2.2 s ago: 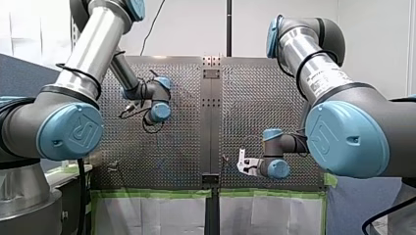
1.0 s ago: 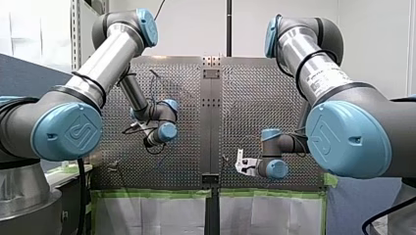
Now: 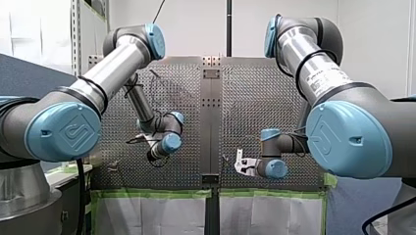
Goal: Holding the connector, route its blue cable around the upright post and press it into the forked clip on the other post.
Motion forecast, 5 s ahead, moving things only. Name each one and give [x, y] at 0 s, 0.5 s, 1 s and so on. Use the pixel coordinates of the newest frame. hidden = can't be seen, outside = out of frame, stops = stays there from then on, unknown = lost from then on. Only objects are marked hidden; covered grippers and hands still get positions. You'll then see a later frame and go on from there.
blue cable with connector: [174, 165] [174, 165] [174, 165] [174, 165] [174, 165] [174, 165] [176, 165] [178, 165] [179, 165] [182, 164] [183, 164]
robot's left gripper: [152, 157] [153, 160] [156, 171] [166, 175] [172, 178] [179, 179] [190, 176] [201, 173] [206, 174] [207, 171] [209, 168]

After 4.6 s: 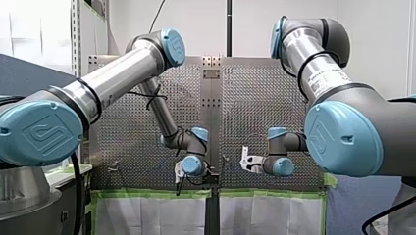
robot's left gripper: [207, 171] [209, 167] [206, 162] [204, 160] [208, 161] [210, 161] [212, 161] [213, 161] [213, 165] [212, 162] [212, 160]
robot's right gripper: [250, 163] [253, 163] [256, 161] [258, 161] [258, 161] [259, 161] [261, 161] [261, 161] [261, 161] [262, 160] [265, 159]

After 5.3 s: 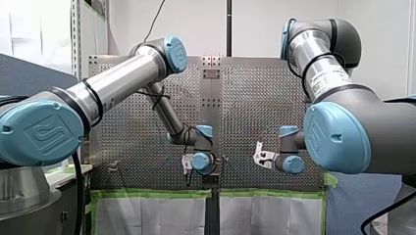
robot's left gripper: [212, 159] [211, 158] [213, 161] [218, 165] [220, 160] [220, 163] [223, 161] [223, 162] [224, 159] [224, 147] [214, 134]

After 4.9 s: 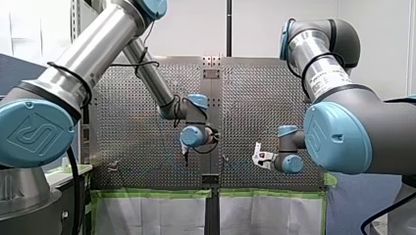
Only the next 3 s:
robot's left gripper: [216, 136] [208, 129] [200, 124] [194, 118] [187, 112] [178, 122] [173, 134]

